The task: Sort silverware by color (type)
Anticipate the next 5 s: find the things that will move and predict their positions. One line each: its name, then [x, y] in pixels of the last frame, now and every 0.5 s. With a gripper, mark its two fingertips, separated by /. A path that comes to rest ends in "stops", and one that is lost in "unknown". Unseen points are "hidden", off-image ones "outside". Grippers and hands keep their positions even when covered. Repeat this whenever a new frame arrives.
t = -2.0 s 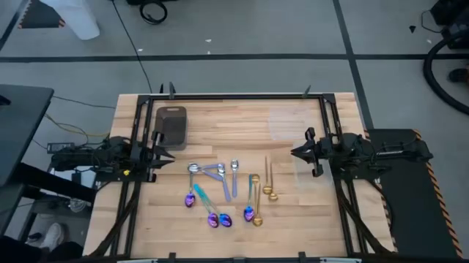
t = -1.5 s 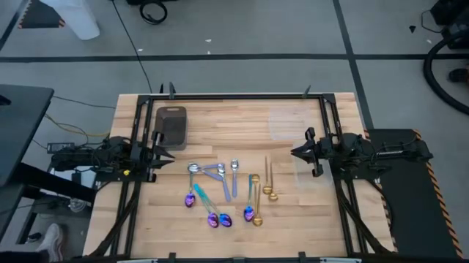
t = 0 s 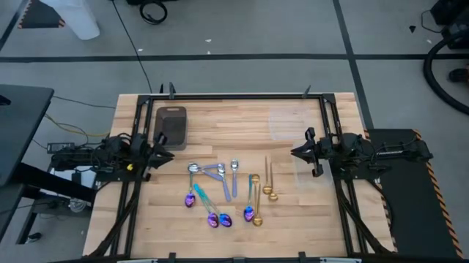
robot's left gripper: [174, 156]/[173, 158] [175, 153]/[174, 155] [169, 136]/[168, 139] [172, 133]/[172, 135] [183, 138]/[183, 140] [185, 132]/[185, 135] [184, 130]/[185, 137] [184, 131]/[186, 138] [183, 126]/[185, 134] stops
robot's right gripper: [290, 153]/[290, 151] [290, 153]/[290, 151] [291, 150]/[291, 148] [304, 139]/[304, 138] [313, 127]/[313, 126] [276, 131]/[276, 130] [259, 148]/[259, 148] [262, 165]/[262, 164] [267, 180]/[270, 177] [266, 180]/[270, 177] [267, 181]/[268, 180]

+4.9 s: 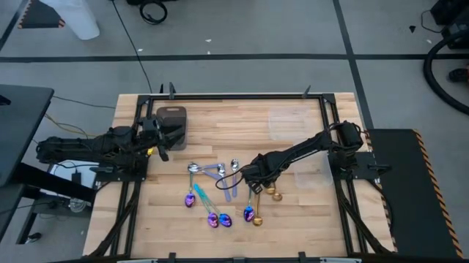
gold spoon: [268, 179] [265, 173] [269, 144] [282, 138] hidden hidden hidden hidden hidden hidden hidden
robot's right gripper: [267, 181]/[269, 179] [264, 175]/[265, 175] [274, 144]/[274, 144] [290, 130]/[290, 129] [299, 120]/[299, 119] [297, 118]/[297, 118] [290, 121]/[290, 121] [290, 125]/[289, 123] [289, 127]/[288, 121] [280, 120]/[280, 114] [261, 127]/[264, 122]

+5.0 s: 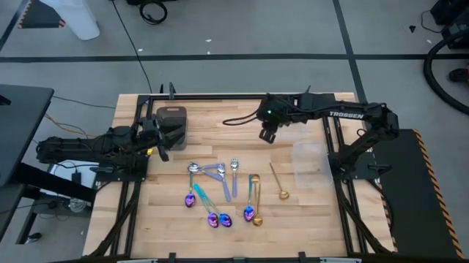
gold spoon: [279, 184] [279, 184] [279, 184] [279, 184] [279, 184] [279, 184] [278, 182] [276, 179] [272, 165] [269, 150] [265, 135]
robot's right gripper: [262, 125]/[264, 120] [252, 145]/[256, 141] [243, 171]/[247, 166] [264, 181]/[268, 177] [277, 184]/[281, 180] [278, 186]/[282, 182] [278, 187]/[280, 185] [276, 182]/[276, 181] [272, 174]/[272, 174] [268, 163]/[268, 163] [266, 138]/[267, 137]

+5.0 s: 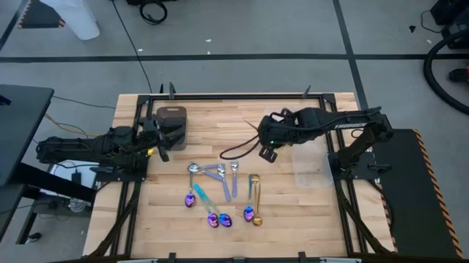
gold spoon: [265, 134] [272, 123] hidden hidden hidden hidden [289, 129] stops
robot's right gripper: [267, 136]/[267, 136] [276, 124]/[276, 124] [286, 115]/[286, 114] [292, 113]/[292, 113] [296, 118]/[296, 118] [288, 120]/[288, 119] [290, 127]/[290, 127] [289, 126]/[287, 123] [291, 112]/[291, 108] [286, 102]/[286, 98] [260, 110]/[262, 106]

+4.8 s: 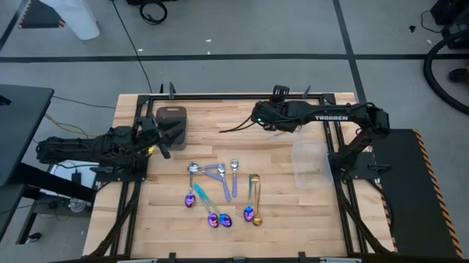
gold spoon: [258, 208] [258, 208] [258, 208] [258, 208] [258, 208] [258, 208] [259, 208] [261, 208] [264, 205] [267, 202] [270, 198]
robot's right gripper: [270, 104]/[272, 100] [251, 127]/[253, 123] [239, 151]/[242, 147] [243, 182]/[248, 176] [254, 194]/[260, 189] [257, 209]/[263, 204] [260, 211]/[265, 206] [264, 209]/[269, 205] [269, 209]/[270, 207] [272, 206]/[272, 206] [270, 198]/[270, 198]

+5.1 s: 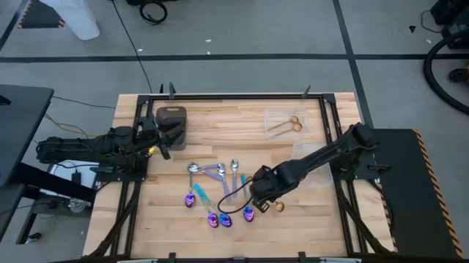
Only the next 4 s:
gold spoon: [270, 197] [266, 183] [261, 171] [260, 164] hidden hidden hidden hidden hidden
robot's right gripper: [269, 196]/[269, 196] [267, 183]/[267, 183] [261, 173]/[262, 173] [259, 162]/[259, 161] [267, 158]/[267, 157] [278, 129]/[278, 129] [285, 119]/[285, 119] [291, 112]/[291, 111] [296, 116]/[296, 116]

